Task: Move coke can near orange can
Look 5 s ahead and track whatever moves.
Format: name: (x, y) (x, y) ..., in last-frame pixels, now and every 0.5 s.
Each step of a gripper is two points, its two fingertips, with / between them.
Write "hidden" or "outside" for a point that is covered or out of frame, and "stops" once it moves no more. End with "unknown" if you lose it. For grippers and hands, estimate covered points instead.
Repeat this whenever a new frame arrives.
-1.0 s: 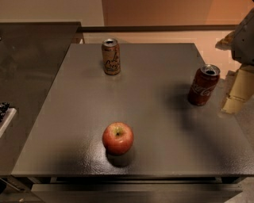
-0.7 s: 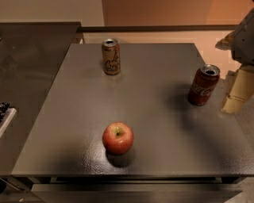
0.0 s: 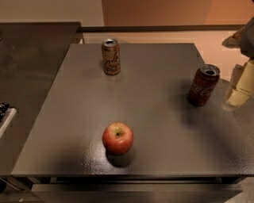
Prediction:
red Coca-Cola can: (204, 85) (204, 85) (204, 85) (204, 85) (204, 85) (204, 85) (203, 83) (203, 81) (202, 77) (193, 68) (180, 63)
robot gripper: (226, 108)/(223, 44) (223, 107)/(225, 49) (220, 106)/(226, 55) (216, 105)/(226, 59) (212, 102)/(223, 59) (208, 99)/(220, 60) (204, 93)/(215, 62) (200, 85)/(209, 66) (197, 79)/(207, 64) (188, 71)/(198, 56) (175, 65)/(184, 51)

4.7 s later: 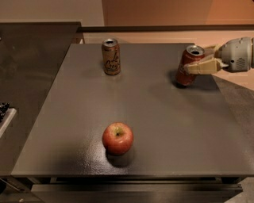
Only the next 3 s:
red Coca-Cola can: (190, 65) (175, 62) (162, 59) (150, 56) (139, 54) (134, 55) (131, 57)
robot gripper: (185, 68)/(194, 53) (170, 64)/(178, 50) (157, 60)/(165, 47) (145, 58)/(152, 45) (133, 55)/(139, 42) (129, 57)/(135, 44) (126, 59)/(132, 47)

